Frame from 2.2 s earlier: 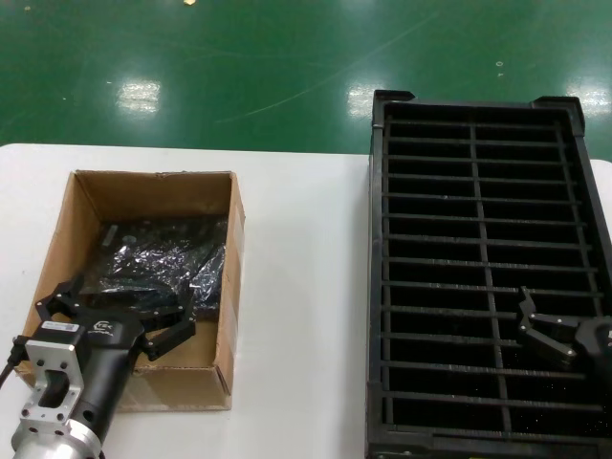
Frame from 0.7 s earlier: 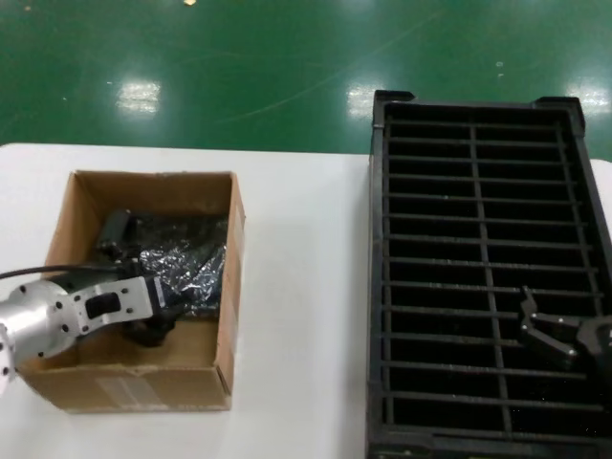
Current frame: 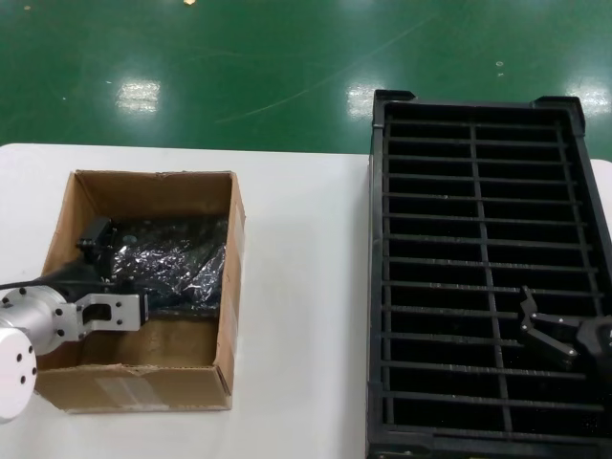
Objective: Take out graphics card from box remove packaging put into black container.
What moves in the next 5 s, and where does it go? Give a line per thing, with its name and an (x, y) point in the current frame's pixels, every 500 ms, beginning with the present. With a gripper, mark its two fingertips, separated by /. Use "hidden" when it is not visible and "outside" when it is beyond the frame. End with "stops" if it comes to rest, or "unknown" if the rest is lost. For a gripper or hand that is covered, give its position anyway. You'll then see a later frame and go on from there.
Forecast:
translucent antistatic bag: (161, 267) (161, 267) (161, 265) (160, 258) (153, 239) (137, 186) (157, 193) (188, 224) (201, 240) (201, 244) (201, 246)
graphics card: (163, 268) (163, 268) (163, 266) (160, 259) (153, 240) (134, 189) (152, 194) (180, 225) (193, 242) stops
robot's left gripper: (124, 228)/(131, 301) (136, 239)/(140, 284) (138, 256)/(140, 274) (136, 252)/(137, 258) (126, 207)/(127, 212) (109, 158)/(111, 163) (133, 167)/(135, 173) (181, 214)/(182, 220) stops
robot's right gripper: (528, 290)/outside (528, 290)/outside (528, 290)/outside (528, 290)/outside (528, 290)/outside (528, 290)/outside (528, 290)/outside (528, 290)/outside (475, 264)/(575, 241) (338, 288)/(419, 236) (317, 307)/(372, 261)

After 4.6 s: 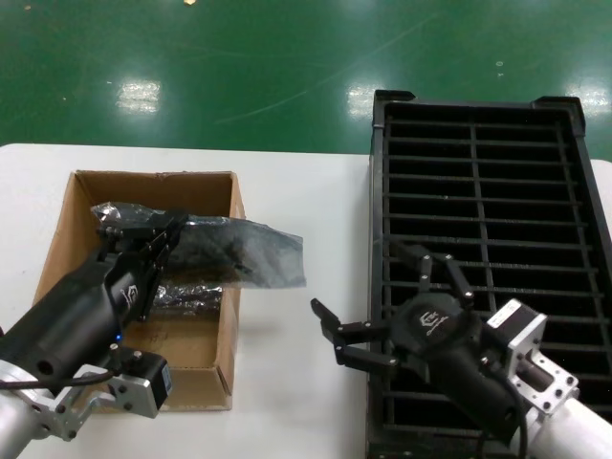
robot's right gripper: (323, 302)/(399, 246) (324, 300)/(369, 261) (327, 284)/(349, 265) (313, 263)/(319, 258) (290, 272)/(294, 268) (279, 261)/(282, 256) (263, 259)/(266, 255) (253, 269)/(256, 265) (237, 283)/(246, 273) (223, 289)/(247, 263) (219, 270)/(238, 253)

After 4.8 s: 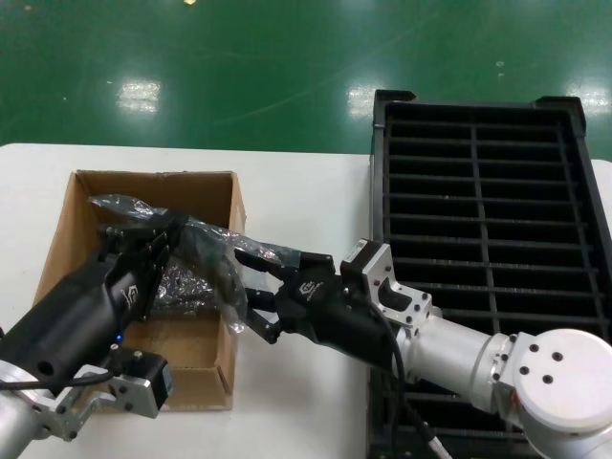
translucent antistatic bag: (199, 251) (199, 244) (200, 236) (222, 244) (271, 248) (277, 249) (284, 263) (283, 262) (294, 245) (298, 236) (295, 235)
graphics card: (192, 250) (195, 244) (199, 239) (241, 246) (299, 248) (308, 253) (322, 268) (322, 266) (331, 250) (333, 242) (325, 239)
robot's left gripper: (181, 215)/(182, 220) (181, 215)/(182, 220) (181, 215)/(182, 220) (181, 215)/(182, 220) (181, 215)/(182, 220) (181, 215)/(182, 220) (181, 215)/(182, 220) (181, 214)/(182, 221) (179, 208)/(183, 228) (178, 207)/(183, 229) (188, 213)/(192, 234)
robot's right gripper: (220, 277)/(241, 256) (226, 257)/(237, 247) (247, 250)/(255, 242) (285, 269)/(293, 259) (367, 260)/(376, 249) (364, 272)/(373, 261) (376, 287)/(383, 276) (370, 279)/(377, 267) (375, 261)/(381, 250) (380, 253)/(386, 242) (369, 255)/(375, 243)

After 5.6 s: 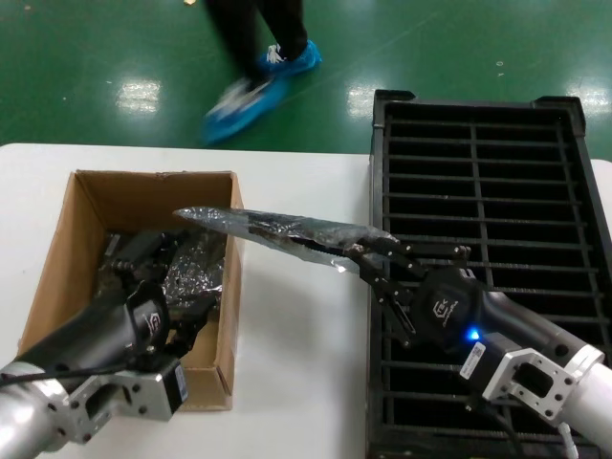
translucent antistatic bag: (287, 238) (275, 242) (263, 251) (254, 263) (252, 266) (253, 261) (211, 241) (169, 216) (151, 197) (138, 187) (152, 199)
graphics card: (312, 240) (299, 245) (287, 255) (277, 267) (272, 268) (271, 265) (298, 264) (380, 251) (413, 241) (418, 233) (420, 188)
robot's left gripper: (198, 240)/(210, 290) (186, 198)/(213, 283) (168, 211)/(196, 303) (164, 208)/(192, 292) (161, 213)/(182, 270) (171, 224)/(179, 246) (132, 231)/(135, 239) (82, 210)/(86, 215) (74, 176)/(77, 182) (44, 170)/(47, 176) (80, 186)/(82, 191)
robot's right gripper: (360, 254)/(366, 242) (351, 263)/(356, 251) (337, 267)/(342, 254) (327, 283)/(332, 271) (322, 288)/(327, 276) (322, 288)/(327, 275) (345, 280)/(350, 267) (436, 277)/(443, 264) (475, 253)/(484, 241) (475, 253)/(483, 241) (469, 203)/(478, 191)

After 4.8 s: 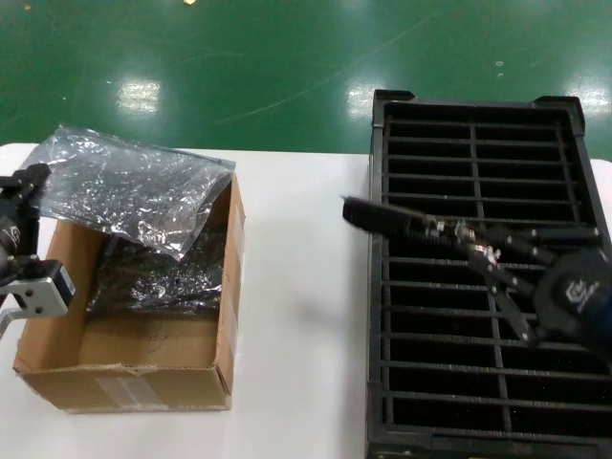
translucent antistatic bag: (129, 188) (186, 216) (181, 217) (171, 214) (166, 212) stops
graphics card: (415, 227) (427, 131) (408, 170) (418, 206) (435, 241) (445, 278) (442, 272) (443, 260) (455, 257) (465, 256) (460, 261)
robot's left gripper: (44, 170)/(47, 176) (110, 198)/(112, 203) (112, 203)/(114, 208) (88, 193)/(90, 198) stops
robot's right gripper: (469, 240)/(478, 227) (484, 153)/(494, 141) (466, 176)/(474, 163) (472, 201)/(479, 189) (472, 249)/(477, 236) (493, 277)/(496, 263) (482, 269)/(484, 256) (482, 245)/(484, 233) (493, 245)/(495, 233) (502, 244)/(503, 232) (494, 250)/(495, 238)

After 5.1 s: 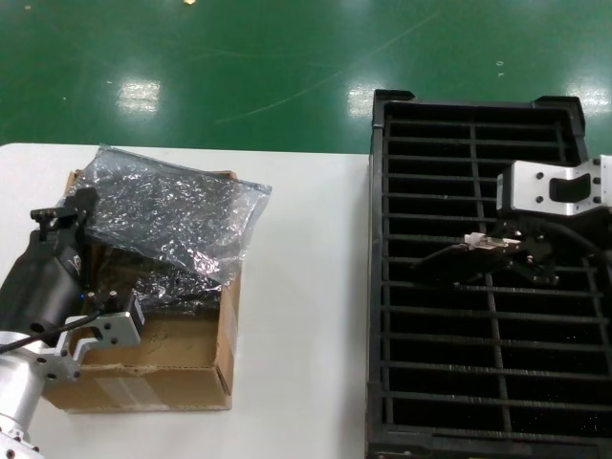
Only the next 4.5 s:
translucent antistatic bag: (166, 212) (166, 212) (166, 212) (166, 212) (200, 207) (277, 190) (308, 204) (318, 234) (313, 241) (295, 261)
robot's left gripper: (90, 194)/(92, 198) (90, 194)/(92, 198) (90, 194)/(92, 198) (90, 194)/(92, 198) (110, 198)/(113, 202) (232, 227)/(237, 230) (276, 285)/(280, 287) (262, 282)/(277, 287) (261, 236)/(296, 252) (148, 160)/(225, 202)
robot's right gripper: (490, 250)/(491, 238) (468, 249)/(468, 234) (460, 243)/(462, 207) (477, 224)/(508, 158) (488, 232)/(541, 145) (488, 237)/(547, 142) (488, 237)/(547, 142) (488, 237)/(547, 142) (488, 237)/(547, 142) (481, 237)/(541, 143)

